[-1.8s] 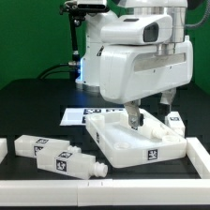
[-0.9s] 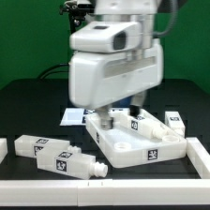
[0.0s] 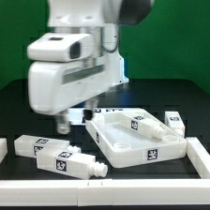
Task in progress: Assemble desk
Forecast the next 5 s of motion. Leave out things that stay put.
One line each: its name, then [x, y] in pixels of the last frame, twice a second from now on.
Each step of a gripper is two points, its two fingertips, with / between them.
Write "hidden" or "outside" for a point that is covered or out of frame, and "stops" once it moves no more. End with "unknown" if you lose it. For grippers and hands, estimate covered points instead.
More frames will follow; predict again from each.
white desk leg: [47, 148] [47, 148] [48, 143] [48, 132] [38, 109] [30, 113] [22, 117] [19, 121] [19, 124] [18, 127] [18, 127]
gripper: [67, 131]/[86, 120] [31, 147]/[49, 134] [32, 153]/[45, 142] [37, 138]/[45, 133] [28, 111]/[36, 107] [15, 113]/[26, 110] [16, 114]/[27, 111] [6, 122]/[19, 119] [3, 118]/[31, 111] [26, 118]/[55, 110] [33, 130]/[60, 120]

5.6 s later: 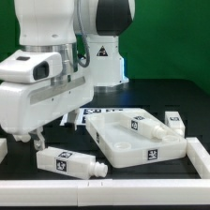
white desk leg: [70, 163] [64, 151] [58, 139] [53, 129] [51, 121] [49, 114] [50, 115] [52, 118] stops
gripper: [43, 148]/[66, 135] [46, 170]/[67, 154] [48, 161]/[58, 155] [34, 130]/[46, 127] [35, 114]/[48, 112] [38, 111]/[51, 110] [40, 114]/[52, 113] [38, 116]/[58, 114] [47, 104]/[75, 100] [63, 103]/[93, 100] [75, 102]/[104, 102]

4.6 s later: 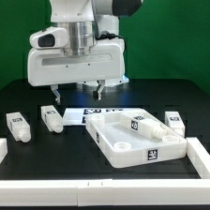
gripper: [63, 103]/[93, 100] [82, 102]/[111, 103] [81, 103]/[110, 104] [87, 108]/[113, 110] [93, 107]/[111, 112] [98, 105]/[112, 111] [113, 109]/[127, 115] [107, 108]/[122, 113] [103, 101]/[116, 104] [104, 103]/[117, 107] [103, 105]/[121, 108]

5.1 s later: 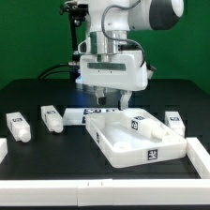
gripper: [103, 105]/[121, 108] [99, 94]/[116, 95] [91, 94]/[115, 93] [101, 96]/[128, 95] [89, 102]/[121, 101] [76, 113]/[107, 113] [79, 130]/[111, 129] [80, 130]/[112, 130] [91, 136]/[122, 131] [83, 141]/[114, 134] [83, 143]/[113, 136]

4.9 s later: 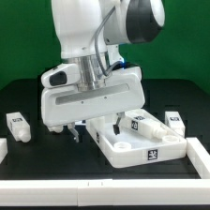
white desk top: [135, 137] [135, 137] [137, 137] [126, 134] [126, 133] [126, 131] [126, 131] [129, 137] [118, 145] [113, 148] [124, 155]
white desk leg: [143, 126] [143, 126] [146, 125] [124, 121] [129, 120] [134, 119] [139, 118] [145, 122] [111, 135] [98, 141] [110, 148]
gripper: [82, 141]/[113, 135] [93, 146]/[119, 138] [99, 144]/[109, 141] [93, 141]/[95, 140] [97, 139]/[100, 138] [92, 134]/[95, 134] [87, 130]/[90, 130] [92, 132]/[94, 132] [92, 132]/[93, 133] [98, 132]/[98, 133] [110, 139]/[110, 140]

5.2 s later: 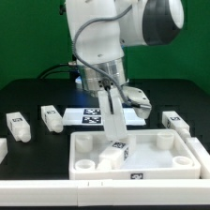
white desk top: [133, 159] [139, 165] stops
white desk leg: [117, 153] [124, 158] [126, 160] [128, 160] [131, 161] [131, 161] [131, 161] [131, 161] [133, 159] [136, 142] [141, 136]
gripper: [118, 142]/[118, 143] [124, 146]/[124, 147] [124, 147]/[124, 149] [127, 127]/[131, 140] [134, 120]/[146, 133] [138, 125]/[163, 137] [134, 134]/[160, 148] [129, 156]/[155, 171] [134, 160]/[150, 169] [144, 138]/[153, 144] [152, 134]/[154, 142]

